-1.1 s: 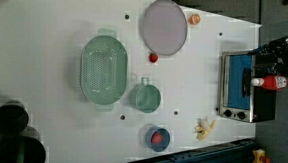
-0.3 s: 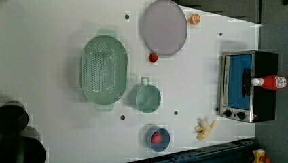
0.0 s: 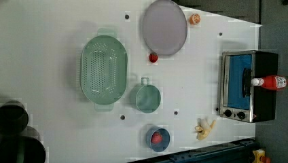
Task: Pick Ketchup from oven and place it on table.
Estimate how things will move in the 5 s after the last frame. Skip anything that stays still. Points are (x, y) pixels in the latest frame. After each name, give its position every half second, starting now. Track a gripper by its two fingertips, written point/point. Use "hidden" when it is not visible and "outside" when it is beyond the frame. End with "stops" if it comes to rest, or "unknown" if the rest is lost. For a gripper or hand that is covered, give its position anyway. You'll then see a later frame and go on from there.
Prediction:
red ketchup bottle: (271, 82) (271, 82) (271, 82) (271, 82) (271, 82) (274, 79) (279, 83) hidden hidden (269, 58) (225, 67)
black robot gripper: outside outside outside outside (273, 70)/(271, 92) (276, 72)/(275, 88) (282, 75)/(281, 90) outside outside (255, 53)/(275, 67) (214, 62)/(232, 75)

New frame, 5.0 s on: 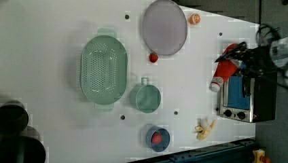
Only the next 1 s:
red ketchup bottle: (226, 67) (208, 78) (194, 85)
black robot gripper: (215, 62)/(234, 74) (199, 74)/(215, 85) (192, 79)/(203, 92)

